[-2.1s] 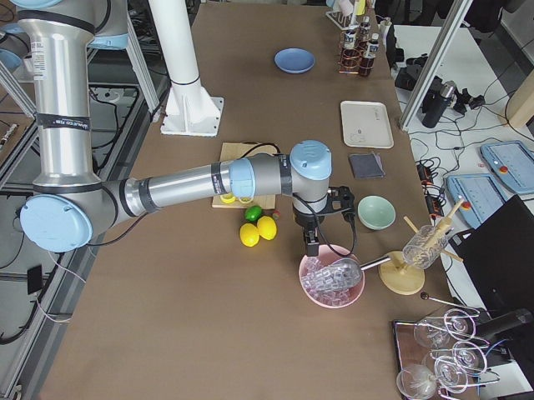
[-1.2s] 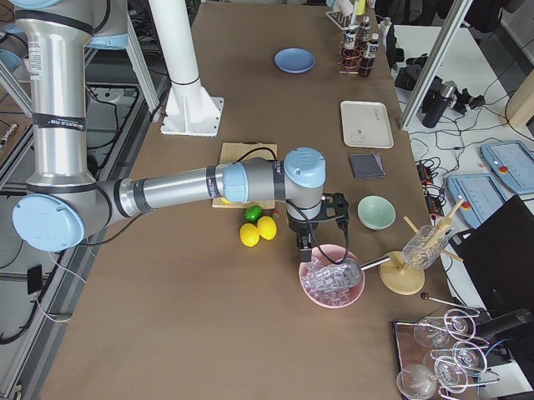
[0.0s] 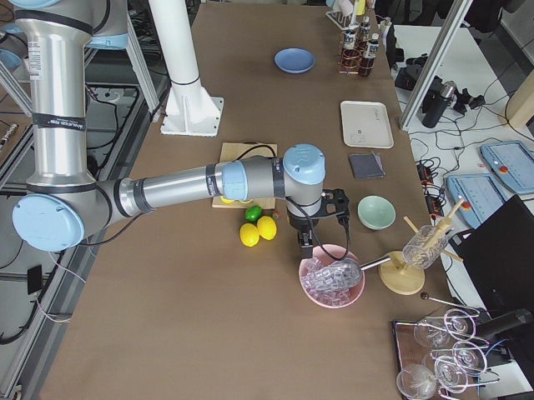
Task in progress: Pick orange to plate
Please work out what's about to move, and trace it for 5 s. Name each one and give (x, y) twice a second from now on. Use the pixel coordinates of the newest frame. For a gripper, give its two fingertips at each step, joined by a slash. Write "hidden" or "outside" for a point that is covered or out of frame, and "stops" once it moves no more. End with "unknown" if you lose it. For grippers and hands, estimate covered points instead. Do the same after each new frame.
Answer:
robot's left gripper: outside outside outside outside outside outside outside outside outside outside/(309, 3) (305, 22)/(306, 27)

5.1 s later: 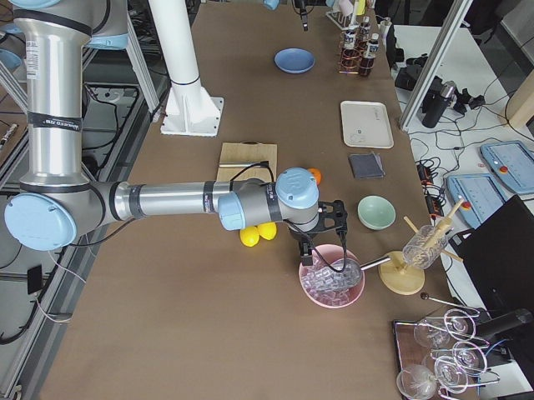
blue plate: (295, 60) (295, 60) (295, 60) (296, 62) (299, 64) (305, 66) (308, 73) (296, 95) (288, 112) (287, 115) (287, 117)
robot's left gripper: (304, 26)/(305, 31) (297, 45)/(297, 50) (295, 48)/(296, 52) (297, 54)/(297, 54) (297, 54)/(297, 54) (308, 48)/(308, 48) (303, 63)/(303, 63) (292, 87)/(292, 88) (281, 101)/(282, 101) (283, 98)/(284, 100) (287, 89)/(292, 95)
robot's right gripper: (306, 229)/(308, 258) (306, 228)/(309, 258) (307, 227)/(310, 256) (307, 227)/(310, 256) (307, 226)/(310, 255) (316, 212)/(317, 241) (326, 179)/(326, 203) (325, 161)/(324, 182) (323, 151)/(322, 171) (321, 151)/(320, 171) (313, 159)/(313, 176)

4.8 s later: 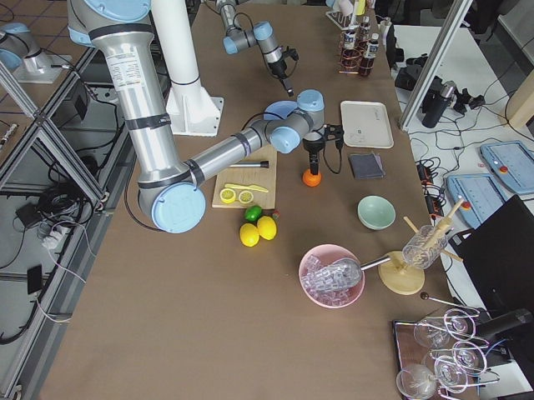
orange fruit: (312, 177) (312, 177) (313, 168) (314, 155) (314, 142) (300, 123) (287, 109) (288, 112) stops
robot's left gripper: (286, 92)/(290, 97) (289, 87)/(294, 93) (289, 87)/(294, 93) (289, 87)/(294, 93) (295, 81)/(299, 88) (304, 62)/(305, 71) (310, 54)/(311, 63) (311, 54)/(312, 63) (311, 55)/(312, 64) (312, 56)/(313, 65) (315, 54)/(316, 62)
robot's right gripper: (316, 156)/(315, 174) (311, 162)/(311, 179) (313, 170)/(314, 187) (314, 169)/(315, 182) (316, 139)/(316, 152) (299, 108)/(298, 120) (289, 105)/(288, 115) (290, 108)/(290, 118) (291, 112)/(290, 122) (293, 100)/(293, 113) (304, 84)/(303, 98)

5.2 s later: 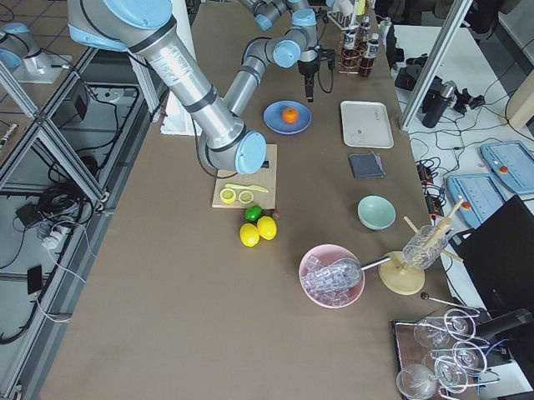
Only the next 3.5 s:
robot's left gripper: (317, 50)/(319, 58) (320, 36)/(322, 44) outside/(319, 9) outside outside stops
robot's right gripper: (311, 89)/(311, 103) (331, 131)/(335, 146) (327, 179)/(335, 201) (312, 232)/(316, 261) (299, 250)/(300, 281) (300, 250)/(301, 281) (303, 247)/(305, 278) (304, 246)/(306, 277)

